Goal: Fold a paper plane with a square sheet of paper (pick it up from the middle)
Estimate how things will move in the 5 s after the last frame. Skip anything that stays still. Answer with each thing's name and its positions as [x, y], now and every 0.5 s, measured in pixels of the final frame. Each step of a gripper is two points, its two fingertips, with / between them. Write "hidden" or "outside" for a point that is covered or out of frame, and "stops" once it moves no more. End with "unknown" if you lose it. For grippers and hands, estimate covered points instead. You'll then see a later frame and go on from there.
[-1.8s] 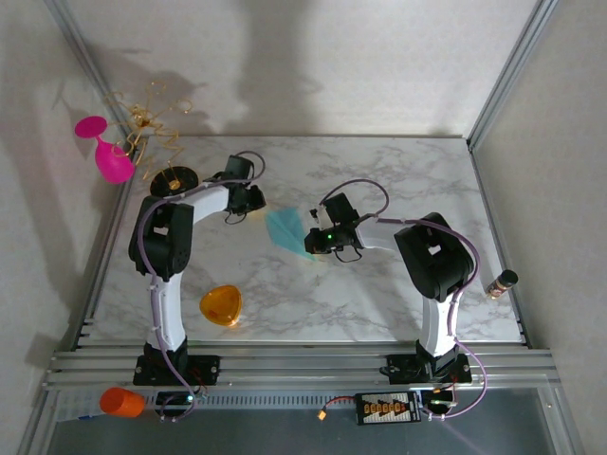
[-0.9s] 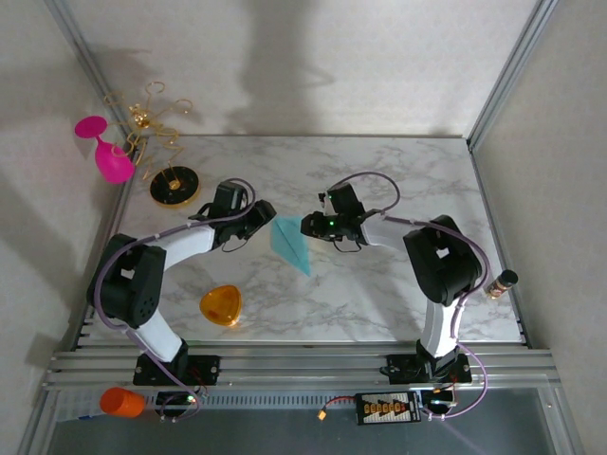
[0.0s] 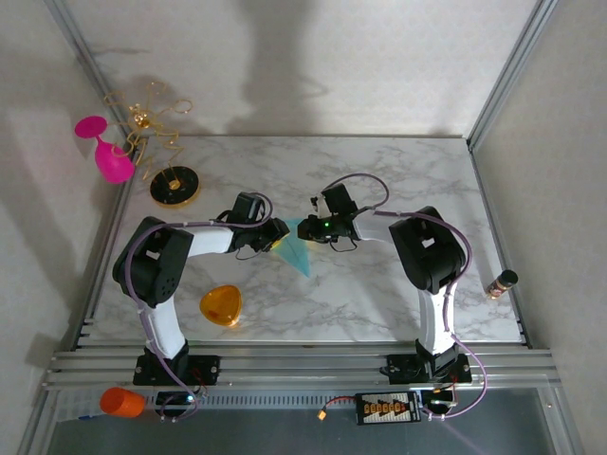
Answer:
light blue folded paper: [291, 243] [291, 242] [292, 230] [294, 218] [295, 207] [293, 205] [293, 204] [288, 204] [272, 204] [257, 205] [274, 222]
robot's left gripper: [281, 240]/[288, 233] [281, 240]/[287, 234] [281, 240]/[287, 234] [279, 234]/[286, 228] [277, 204]/[286, 193] [288, 197]/[295, 187] [293, 197]/[297, 191] [294, 193]/[295, 192] [281, 184]/[282, 183] [270, 197]/[270, 197] [279, 221]/[280, 222]
robot's right gripper: [299, 235]/[304, 236] [299, 232]/[306, 233] [299, 236]/[304, 237] [302, 232]/[302, 232] [304, 202]/[305, 202] [302, 199]/[302, 199] [302, 198]/[302, 198] [304, 197]/[304, 199] [332, 186]/[343, 192] [358, 191]/[383, 200] [370, 199]/[395, 210]

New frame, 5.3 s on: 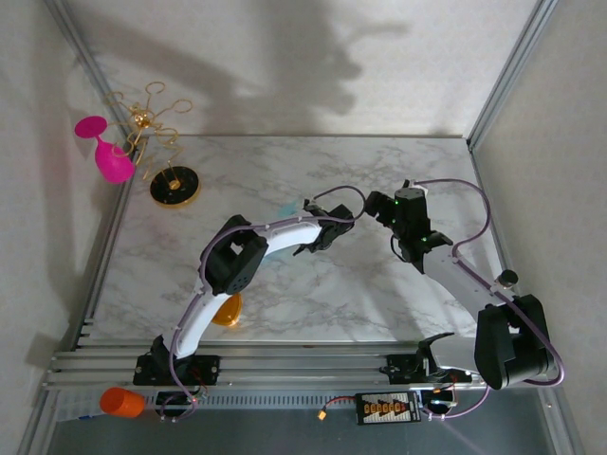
light blue folded paper: [283, 231] [285, 233] [285, 233] [299, 236] [317, 240] [319, 240] [319, 240] [318, 240] [320, 236] [329, 230] [335, 229]
robot's left gripper: [287, 227]/[294, 231] [327, 233]/[339, 235] [272, 233]/[275, 232] [280, 238]/[282, 237] [308, 242]/[309, 242] [308, 242]/[309, 242] [308, 242]/[309, 242] [307, 242]/[309, 242] [302, 239]/[307, 238] [283, 221]/[305, 222] [306, 234]/[324, 248]
robot's right gripper: [374, 198]/[398, 210] [380, 197]/[402, 211] [363, 205]/[382, 217] [354, 207]/[372, 219] [338, 226]/[349, 238] [329, 245]/[336, 255] [325, 245]/[331, 253] [320, 241]/[324, 247] [322, 246]/[322, 247] [330, 234]/[330, 234] [335, 231]/[335, 231]

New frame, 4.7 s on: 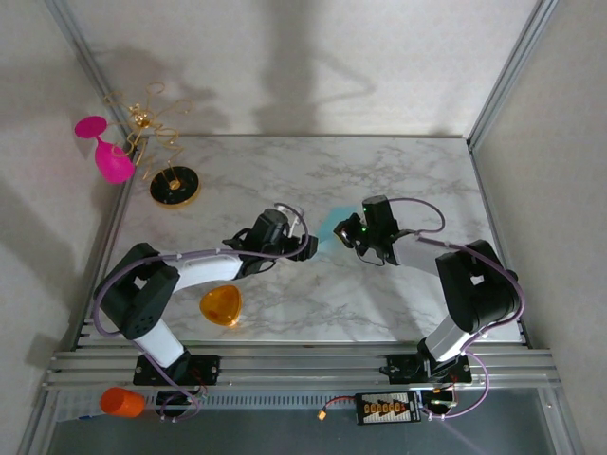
robot's left gripper: [292, 233]/[314, 240] [310, 240]/[324, 253] [315, 242]/[322, 250] [318, 245]/[321, 248] [320, 250]/[321, 252] stops
robot's right gripper: [335, 232]/[335, 233] [334, 232]/[334, 233] [332, 236]/[332, 236] [329, 234]/[334, 242] [338, 224]/[349, 240] [344, 223]/[354, 239] [345, 223]/[356, 239] [346, 223]/[357, 239] [342, 231]/[350, 239] [330, 238]/[334, 242] [323, 237]/[327, 240]

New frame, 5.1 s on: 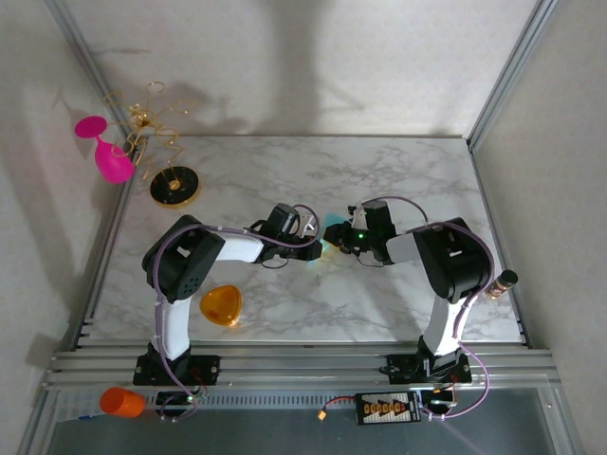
robot's left gripper: [320, 252]/[322, 252] [320, 252]/[321, 252] [320, 252]/[321, 252] [321, 252]/[321, 252] [320, 252]/[321, 252] [320, 251]/[322, 251] [314, 256]/[317, 256] [312, 258]/[316, 257] [314, 253]/[316, 253] [311, 259]/[313, 258] [307, 256]/[311, 256]

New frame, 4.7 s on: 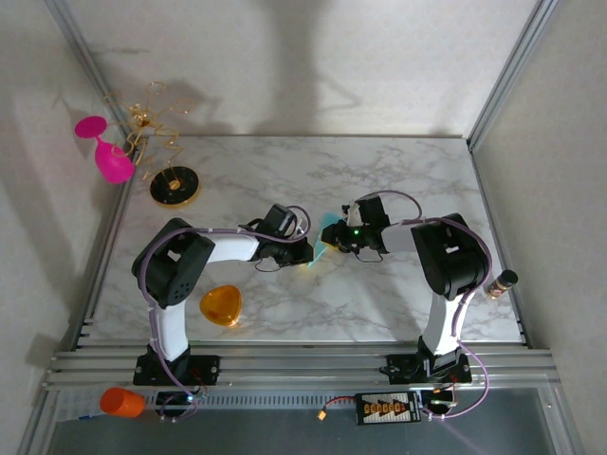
robot's left gripper: [311, 259]/[313, 259] [307, 249]/[311, 248] [321, 249]/[322, 249] [319, 255]/[319, 255] [318, 257]/[319, 257] [317, 256]/[318, 256] stops

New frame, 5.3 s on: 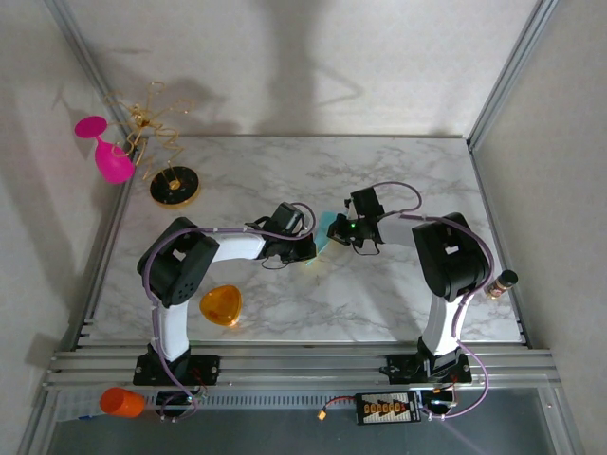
robot's left gripper: [314, 254]/[314, 254] [314, 254]/[314, 254] [316, 252]/[316, 252] [316, 253]/[316, 253] [312, 258]/[312, 258] [309, 260]/[309, 260] [314, 258]/[314, 258] [301, 272]/[301, 272] [302, 253]/[302, 253] [310, 256]/[310, 256] [311, 258]/[311, 258]
robot's right gripper: [329, 236]/[329, 236] [319, 240]/[320, 240] [320, 243]/[320, 243] [320, 243]/[320, 243] [320, 243]/[320, 243] [320, 243]/[320, 243] [319, 243]/[320, 243] [319, 243]/[320, 243] [316, 248]/[316, 248] stops

